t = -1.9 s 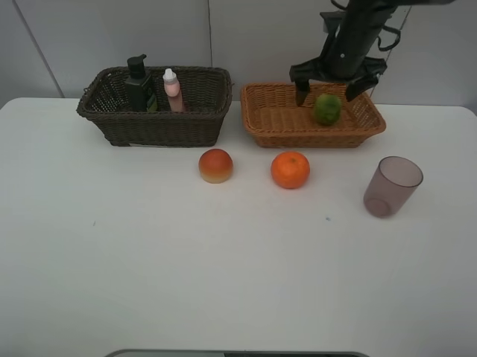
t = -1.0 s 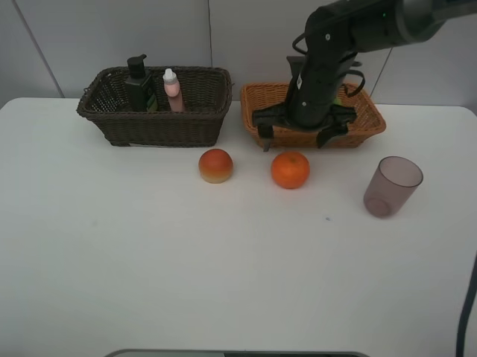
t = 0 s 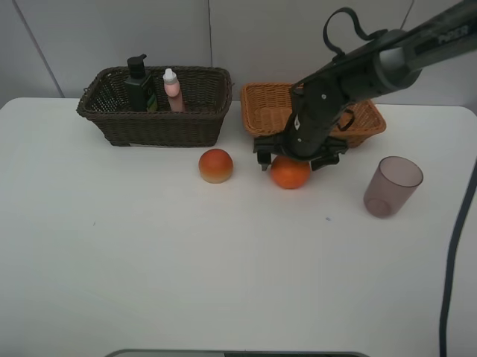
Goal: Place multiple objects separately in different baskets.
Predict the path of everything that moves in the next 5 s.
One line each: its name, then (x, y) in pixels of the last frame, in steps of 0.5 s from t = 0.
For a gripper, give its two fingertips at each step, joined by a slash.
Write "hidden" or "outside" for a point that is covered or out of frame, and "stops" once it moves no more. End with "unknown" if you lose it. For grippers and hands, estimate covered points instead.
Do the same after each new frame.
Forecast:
orange: (290, 170) (290, 170) (293, 170) (300, 153) (307, 115) (299, 101) (284, 113) (282, 116) stops
black robot gripper: (264, 170)/(313, 170) (266, 175)/(312, 173) (270, 177)/(313, 174) (278, 161)/(321, 153) (284, 124)/(330, 113) (277, 106)/(321, 101) (264, 112)/(304, 109) (260, 108)/(306, 99) (200, 138)/(240, 111) (202, 157)/(236, 131) (204, 174)/(232, 149)

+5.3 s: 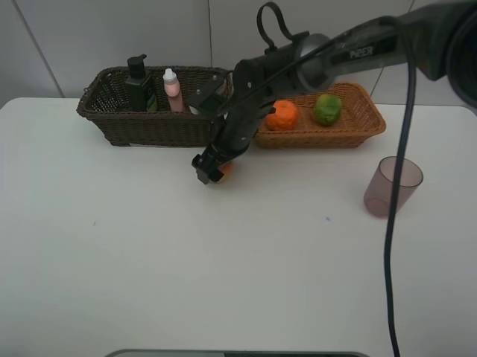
round reddish-tan bun: (215, 166) (215, 166) (217, 166) (218, 161) (234, 140) (269, 121) (304, 102) (311, 119) stops
black robot gripper: (204, 184)/(229, 158) (204, 187)/(229, 160) (210, 183)/(226, 162) (212, 175)/(227, 156) (226, 148)/(246, 134) (257, 128)/(284, 118) (289, 108)/(322, 101) (285, 108)/(328, 101) (299, 105)/(347, 97) (322, 122)/(375, 112) (337, 166)/(391, 153)

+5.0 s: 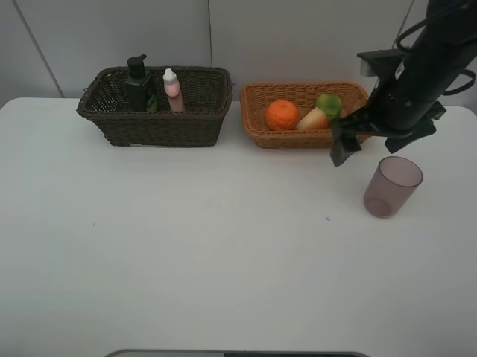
translucent mauve cup: (393, 187) (393, 187) (393, 187) (394, 185) (395, 182) (390, 181) (383, 181) (387, 169) (334, 103) (253, 67) (205, 42)
black robot gripper: (336, 165)/(391, 152) (343, 172)/(398, 161) (344, 187)/(398, 177) (339, 197)/(390, 186) (336, 201)/(383, 191) (348, 199)/(372, 193) (356, 196)/(363, 194) (358, 185)/(366, 183) (303, 123)/(311, 119) (225, 83)/(233, 79) (177, 55)/(186, 53)

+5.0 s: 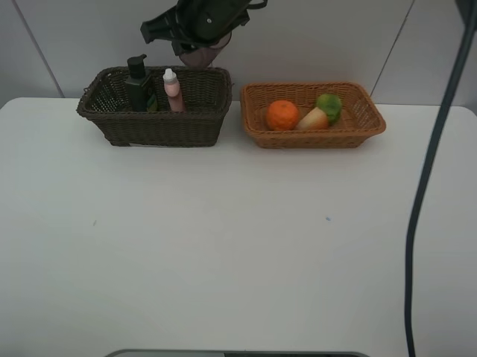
translucent mauve cup: (205, 42) (195, 80) (189, 102) (191, 107) stops
black robot gripper: (177, 55)/(186, 53) (169, 83)/(185, 81) (159, 85)/(198, 81) (210, 76)/(263, 68) (385, 83)/(452, 79) outside outside outside outside outside outside

